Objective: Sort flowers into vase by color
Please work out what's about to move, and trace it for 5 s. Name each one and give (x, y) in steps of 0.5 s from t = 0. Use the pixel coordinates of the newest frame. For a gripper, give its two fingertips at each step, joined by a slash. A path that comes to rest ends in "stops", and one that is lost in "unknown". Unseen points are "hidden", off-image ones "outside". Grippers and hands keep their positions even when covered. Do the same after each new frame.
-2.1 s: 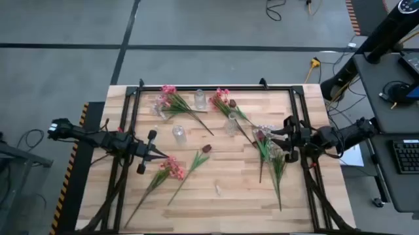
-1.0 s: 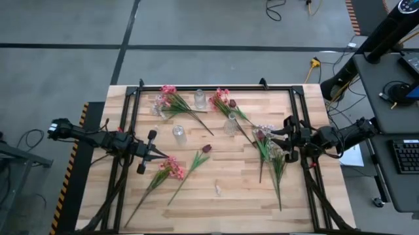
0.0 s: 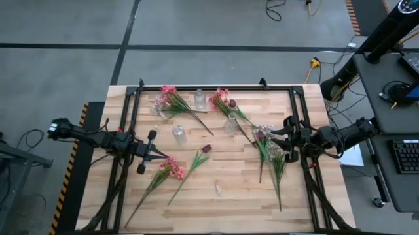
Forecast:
robot's left gripper: (167, 158)/(167, 158) (167, 158)/(167, 158) (167, 158)/(167, 158) (167, 158)/(167, 158) (157, 149)/(157, 149) (150, 143)/(150, 143) (158, 136)/(158, 136) (168, 124)/(168, 124) (169, 124)/(169, 124) (168, 119)/(168, 119) (168, 119)/(168, 119)
robot's right gripper: (266, 142)/(266, 136) (266, 142)/(266, 136) (266, 142)/(266, 136) (266, 142)/(266, 136) (269, 140)/(268, 136) (271, 136)/(270, 132) (264, 130)/(265, 126) (260, 132)/(263, 129) (257, 140)/(261, 137) (259, 147)/(266, 143) (260, 144)/(266, 140)

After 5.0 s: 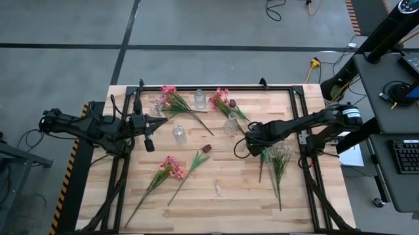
dark red tulip: (266, 157) (266, 156) (267, 154) (264, 149) (246, 137) (234, 125) (237, 110) (243, 98) (245, 93) (243, 95) (241, 97)
white flower bunch: (279, 166) (280, 166) (283, 164) (290, 161) stops
robot's right gripper: (260, 145)/(267, 140) (260, 145)/(264, 142) (261, 144)/(261, 143) (259, 140)/(259, 140) (243, 131)/(243, 131) (231, 121)/(231, 121) (239, 105)/(239, 105) (247, 89)/(247, 89) (247, 87)/(247, 87) (247, 87)/(247, 87) (242, 90)/(242, 90)

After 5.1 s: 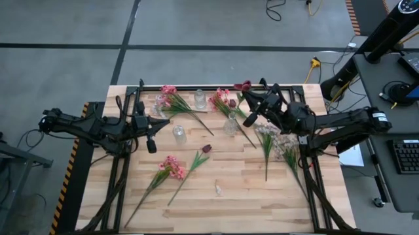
dark red tulip: (240, 97) (238, 99) (238, 99) (238, 101) (237, 103) (236, 105) (236, 107) (239, 109) (241, 111) stops
robot's left gripper: (170, 121)/(170, 121) (170, 121)/(170, 121) (170, 121)/(170, 121) (170, 121)/(170, 121) (170, 121)/(170, 121) (170, 121)/(170, 121) (170, 121)/(170, 121) (170, 121)/(170, 121) (171, 121)/(171, 121) (172, 122)/(172, 122) (181, 132)/(181, 132)
robot's right gripper: (241, 91)/(242, 91) (240, 92)/(240, 91) (240, 92)/(240, 92) (240, 93)/(240, 93) (237, 96)/(241, 91) (236, 99)/(243, 92) (237, 102)/(246, 93) (238, 102)/(248, 93) (229, 101)/(238, 92) (231, 94)/(240, 84) (232, 93)/(241, 82)

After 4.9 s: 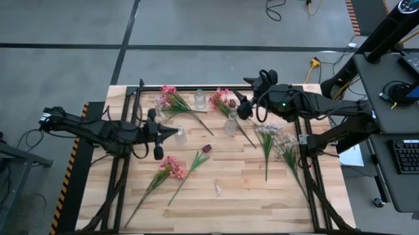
pink flower bunch: (159, 181) (159, 181) (159, 181) (159, 181) (159, 181) (160, 181) (161, 181) (172, 172) (171, 146) (167, 122) (162, 110)
robot's left gripper: (179, 131)/(179, 131) (183, 142)/(183, 142) (169, 167)/(169, 167) (157, 181)/(158, 182) (154, 179)/(160, 185) (155, 182)/(158, 183) (158, 182)/(158, 182) (172, 173)/(172, 173) (177, 140)/(177, 140) (175, 117)/(175, 117) (168, 110)/(168, 111)
robot's right gripper: (232, 91)/(242, 80) (234, 108)/(242, 94) (235, 126)/(240, 112) (235, 126)/(240, 111) (235, 126)/(240, 111) (235, 126)/(240, 111) (236, 127)/(240, 112) stops

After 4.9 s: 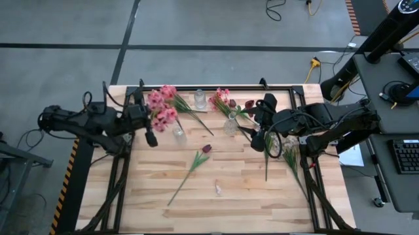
pink flower bunch: (163, 110) (156, 108) (158, 110) (160, 111) (162, 113) (164, 116) (167, 119) (164, 121) (163, 126) stops
robot's left gripper: (171, 110)/(171, 110) (162, 108)/(162, 108) (163, 110)/(163, 110) (165, 111)/(165, 111) (168, 112)/(168, 112) (169, 113)/(170, 115) (168, 113)/(171, 119) (161, 110)/(165, 118) (162, 118)/(166, 129) (155, 120)/(159, 133) (149, 124)/(153, 136)

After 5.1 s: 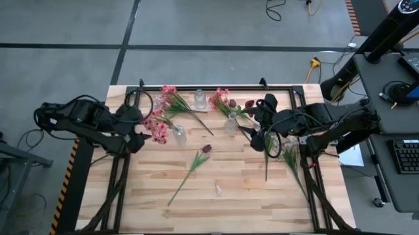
pale lavender flower bunch: (267, 144) (267, 144) (267, 144) (267, 144) (267, 144) (267, 144) (264, 144) (261, 143) (262, 139) (263, 131) (263, 123)
white flower bunch: (290, 160) (290, 160) (290, 160) (290, 160) (290, 160) (290, 160) (290, 160) (287, 162) (283, 164) (280, 163) (277, 162)
robot's left gripper: (145, 123)/(150, 136) (137, 126)/(143, 137) (135, 115)/(141, 126) (141, 102)/(146, 117) (143, 90)/(146, 109) (157, 101)/(158, 121) (157, 101)/(158, 120) (161, 103)/(161, 123) stops
robot's right gripper: (239, 127)/(243, 113) (239, 127)/(244, 113) (256, 136)/(262, 125) (265, 147)/(275, 141) (263, 155)/(274, 150) (259, 156)/(270, 154) (259, 157)/(265, 155) (263, 158)/(264, 158) (266, 155)/(266, 155) (267, 147)/(267, 147) (267, 140)/(267, 140)

